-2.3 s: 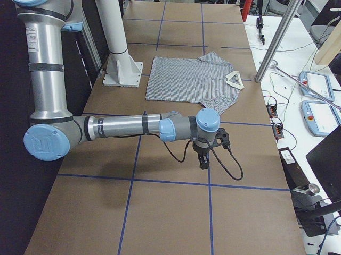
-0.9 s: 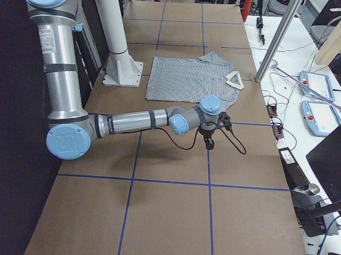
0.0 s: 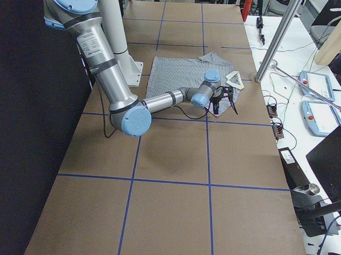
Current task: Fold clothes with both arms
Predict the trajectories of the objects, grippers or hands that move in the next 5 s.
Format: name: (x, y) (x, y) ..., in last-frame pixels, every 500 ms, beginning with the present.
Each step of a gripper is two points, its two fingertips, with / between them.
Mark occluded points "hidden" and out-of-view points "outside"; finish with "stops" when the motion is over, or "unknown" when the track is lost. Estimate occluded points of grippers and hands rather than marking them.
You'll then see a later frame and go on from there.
robot's left gripper: outside outside outside outside outside outside outside outside outside (203, 8)/(204, 11) (210, 34)/(211, 38)
robot's right gripper: (217, 104)/(217, 114) (217, 107)/(217, 116) (218, 111)/(218, 118) (217, 113)/(217, 118) (217, 113)/(217, 113) (216, 91)/(216, 91) (216, 85)/(216, 85) (217, 84)/(217, 85) (219, 78)/(218, 85) (219, 79)/(218, 91) (217, 83)/(216, 96)

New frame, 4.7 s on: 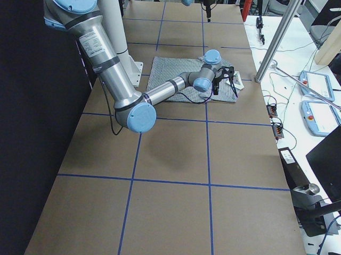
robot's left gripper: (207, 19)/(208, 23) (211, 37)/(213, 42) (212, 44)/(213, 49) (212, 48)/(212, 53) (211, 51)/(211, 55) (211, 54)/(211, 54) (214, 53)/(214, 54) (211, 60)/(211, 60) (214, 65)/(214, 65) (215, 66)/(216, 67) (210, 61)/(212, 64)

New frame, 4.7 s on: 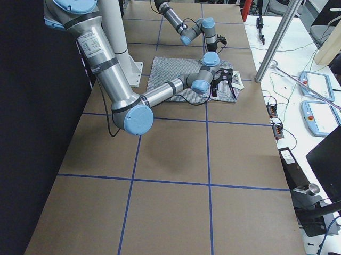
robot's left gripper: (213, 65)/(215, 67) (208, 58)/(210, 61) (205, 54)/(206, 56) (204, 54)/(206, 56) (204, 54)/(206, 56) (205, 53)/(207, 55) (204, 51)/(205, 53) (203, 51)/(205, 53) (201, 50)/(203, 52) (174, 47)/(176, 49) (155, 53)/(157, 56)
robot's right gripper: (217, 83)/(216, 96) (204, 80)/(202, 92) (177, 84)/(174, 94) (162, 89)/(157, 97) (153, 91)/(148, 99) (150, 94)/(145, 100) (149, 96)/(145, 101) (147, 98)/(147, 100) (148, 95)/(148, 95) stops

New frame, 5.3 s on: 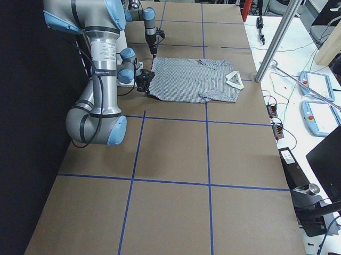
striped polo shirt: (192, 80) (192, 80) (192, 80) (192, 80) (192, 80) (192, 79) (194, 79) (197, 80) (201, 80) (203, 80) (205, 79)
robot's left gripper: (152, 55)/(154, 59) (152, 56)/(154, 60) (153, 56)/(155, 59) (154, 57)/(155, 59) (155, 58)/(155, 58) (155, 54)/(155, 54) (149, 43)/(149, 43) (162, 42)/(162, 42) (194, 47)/(194, 47) (212, 48)/(212, 48) (216, 49)/(216, 49)
robot's right gripper: (149, 93)/(149, 93) (149, 93)/(149, 93) (149, 93)/(149, 93) (149, 93)/(149, 93) (149, 94)/(149, 94) (149, 93)/(149, 93) (141, 88)/(141, 88) (154, 78)/(154, 78) (188, 83)/(188, 84) (211, 93)/(211, 93) (217, 96)/(217, 96)

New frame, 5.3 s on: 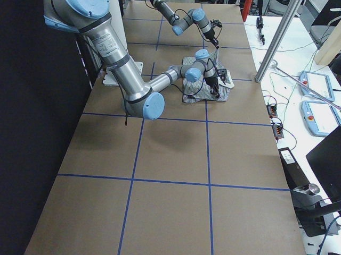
robot's right gripper: (218, 97)/(218, 97) (218, 98)/(218, 98) (218, 98)/(218, 98) (220, 97)/(220, 98) (222, 90)/(221, 93) (199, 88)/(197, 93) (188, 94)/(186, 98) (186, 96)/(184, 100) (187, 95)/(185, 99) (188, 95)/(186, 99) (189, 96)/(187, 100)

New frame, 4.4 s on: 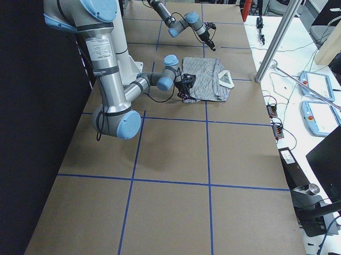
striped polo shirt: (206, 80) (206, 80) (206, 80) (202, 81) (191, 84) (180, 87) (171, 89) (163, 91) (156, 93) stops
robot's left gripper: (212, 51)/(214, 52) (212, 51)/(214, 53) (212, 51)/(214, 53) (212, 51)/(214, 53) (212, 51)/(214, 53) (211, 52)/(213, 53) (208, 53)/(210, 54) (187, 51)/(189, 51) (173, 57)/(174, 58) (173, 61)/(173, 61) (170, 63)/(170, 64)
robot's right gripper: (188, 95)/(186, 99) (189, 96)/(187, 100) (190, 97)/(188, 101) (188, 99)/(188, 99) (181, 97)/(181, 97) (159, 91)/(159, 91) (126, 84)/(126, 84) (137, 76)/(133, 83) (164, 69)/(159, 82) (170, 70)/(165, 82) (170, 69)/(166, 81)

